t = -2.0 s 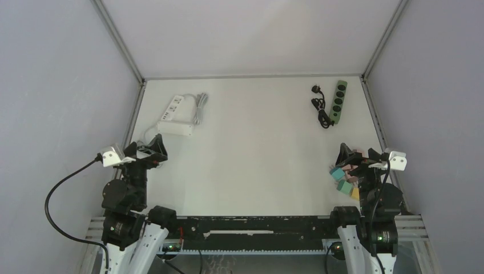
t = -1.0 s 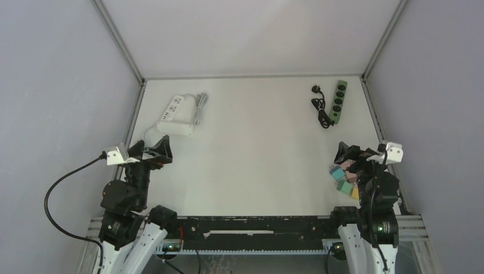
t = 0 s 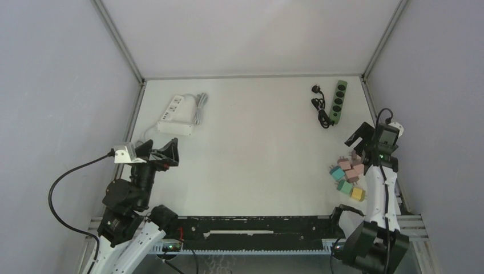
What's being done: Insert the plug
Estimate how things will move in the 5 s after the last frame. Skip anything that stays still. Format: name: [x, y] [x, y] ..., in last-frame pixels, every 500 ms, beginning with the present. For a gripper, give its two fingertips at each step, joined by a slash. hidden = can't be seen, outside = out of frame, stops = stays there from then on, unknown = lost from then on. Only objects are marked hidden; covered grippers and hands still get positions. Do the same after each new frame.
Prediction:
pink plug adapter: [358, 155] [358, 155] [357, 155] [355, 155] [353, 155] [349, 154] [337, 148] [310, 137] [284, 144] [269, 149] [260, 153]
robot's left gripper: [153, 139]/[176, 137] [154, 139]/[176, 137] [153, 139]/[176, 138] [153, 139]/[175, 138] [152, 140]/[175, 138] [152, 140]/[175, 138] [154, 139]/[177, 139] [169, 139]/[191, 139] [192, 143]/[210, 143] [220, 142]/[235, 142] [243, 147]/[254, 150]
robot's right gripper: [351, 141]/[369, 154] [357, 142]/[372, 156] [351, 144]/[364, 158] [345, 145]/[358, 157] [347, 147]/[359, 157] [347, 148]/[355, 155] [334, 141]/[343, 146] [307, 134]/[317, 136] [281, 146]/[291, 144] [263, 153]/[272, 147] [255, 159]/[264, 152]

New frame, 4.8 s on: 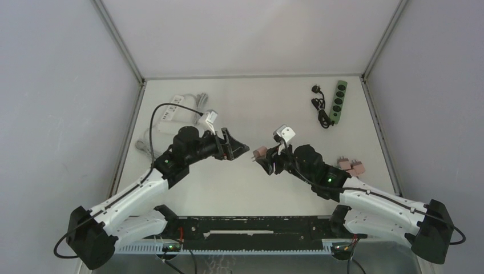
pink plug adapter: [260, 153] [259, 154] [258, 153] [257, 153] [257, 155] [258, 158] [260, 160] [262, 162] stops
robot's left gripper: [236, 146]/[248, 148] [250, 148]/[258, 151] [253, 152]/[258, 153] [254, 152]/[257, 154] [251, 149]/[253, 153] [254, 154]/[256, 158] [259, 157]/[259, 162] [261, 158]/[261, 164] [261, 160]/[261, 165] [262, 162]/[262, 167] [259, 158]/[261, 166]
robot's right gripper: [257, 159]/[265, 151] [254, 160]/[262, 152] [253, 160]/[261, 152] [252, 161]/[261, 152] [261, 160]/[272, 148] [266, 166]/[272, 152] [263, 169]/[264, 157] [262, 171]/[262, 162] stops

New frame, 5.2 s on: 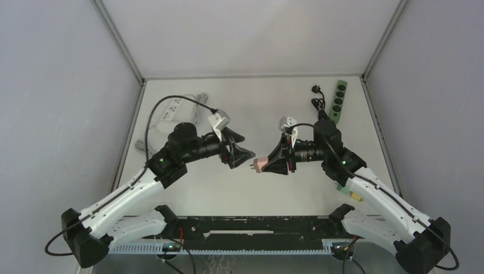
pink plug adapter: [261, 165] [265, 163] [269, 162] [273, 160] stops
white power strip: [175, 129] [175, 129] [175, 129] [175, 129] [175, 129] [175, 129] [176, 130] [181, 136] [190, 141] [216, 144] [226, 149]
robot's left gripper: [245, 139]/[255, 153] [195, 133]/[216, 132] [167, 149]/[184, 135] [168, 145]/[178, 127] [169, 136]/[177, 119] [171, 135]/[177, 121] [163, 132]/[173, 119] [165, 133]/[174, 123] [179, 142]/[187, 133] [210, 143]/[218, 135] [222, 144]/[225, 141]
robot's right gripper: [262, 168]/[262, 163] [264, 165]/[266, 159] [270, 165]/[273, 160] stops

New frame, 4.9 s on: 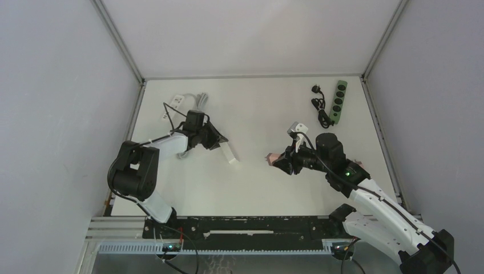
pink plug adapter: [274, 159] [272, 160] [269, 162] [267, 164] [264, 166] [262, 165] [260, 164] [265, 161] [271, 157] stops
white power strip: [226, 149] [230, 151] [237, 153] [244, 156] [251, 158] [249, 161] [246, 163] [256, 166] [266, 169] stops
robot's left gripper: [223, 144]/[226, 141] [219, 143]/[223, 140] [235, 142]/[238, 140] [251, 149]/[254, 147] [244, 154]/[249, 150] [235, 161]/[243, 155] [239, 159]/[241, 157] [249, 161]/[251, 159] [259, 166]/[261, 166] stops
robot's right gripper: [273, 163]/[276, 159] [273, 163]/[276, 159] [272, 164]/[275, 159] [271, 168]/[275, 164] [263, 171]/[266, 166] [263, 174]/[266, 169] [260, 169]/[265, 165] [264, 160]/[269, 157] [267, 157]/[273, 155] stops

